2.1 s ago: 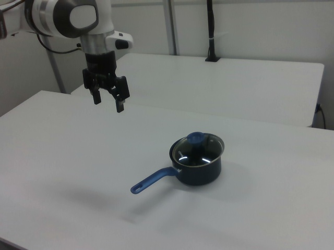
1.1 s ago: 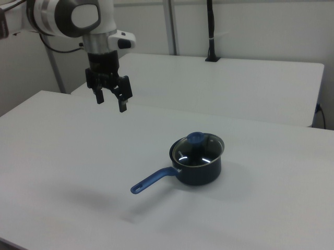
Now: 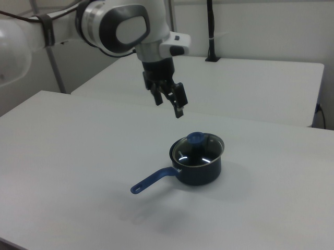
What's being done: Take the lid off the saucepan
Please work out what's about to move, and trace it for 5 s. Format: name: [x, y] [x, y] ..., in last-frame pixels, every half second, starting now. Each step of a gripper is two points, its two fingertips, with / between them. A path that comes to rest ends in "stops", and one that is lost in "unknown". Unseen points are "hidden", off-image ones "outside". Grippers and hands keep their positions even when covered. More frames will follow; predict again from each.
gripper: [179, 115]/[160, 104] [190, 123]/[177, 110] [193, 138]/[187, 123] [197, 141]/[190, 126] [196, 145]/[189, 131] [203, 136]/[197, 123] [202, 137]/[195, 124] [199, 138]/[192, 126] [198, 139]/[191, 127] [194, 144]/[187, 131] [192, 144]/[186, 131]

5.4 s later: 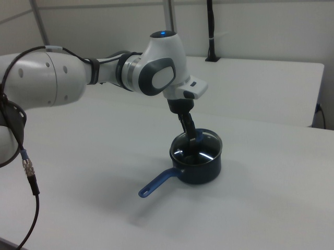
glass lid with blue knob: [197, 147] [197, 147] [197, 147] [197, 147] [198, 147] [198, 147] [197, 145] [192, 143] [187, 141] [182, 138] [173, 135]
gripper: [193, 144]/[187, 132] [193, 144]/[188, 132] [194, 145]/[188, 134] [194, 145]/[189, 135] [194, 145]/[190, 135] [196, 144]/[191, 135] [195, 142]/[189, 133] [195, 143]/[188, 134] [192, 139]/[185, 131] [181, 135]/[174, 127] [173, 131]/[166, 124]

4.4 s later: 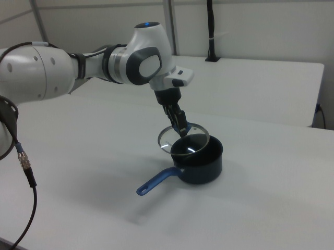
glass lid with blue knob: [184, 139] [175, 136] [167, 132] [156, 134] [145, 137] [135, 140] [129, 144] [122, 149] [114, 155] [108, 160] [107, 162]
gripper: [183, 135]/[176, 127] [175, 132]/[168, 125] [166, 128]/[159, 122] [152, 125]/[145, 119] [141, 131]/[134, 125] [135, 137]/[129, 131] [129, 142]/[122, 137] [122, 144]/[115, 138] [115, 150]/[108, 144] [106, 156]/[99, 151] [106, 157]/[98, 152]

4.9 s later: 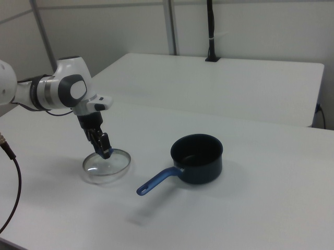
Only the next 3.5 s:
gripper: [106, 157]/[98, 152] [105, 160]/[98, 155] [104, 160]/[97, 155] [106, 159]/[96, 152] [112, 151]/[101, 143] [118, 131]/[104, 124] [135, 112]/[116, 104] [133, 109]/[114, 102]

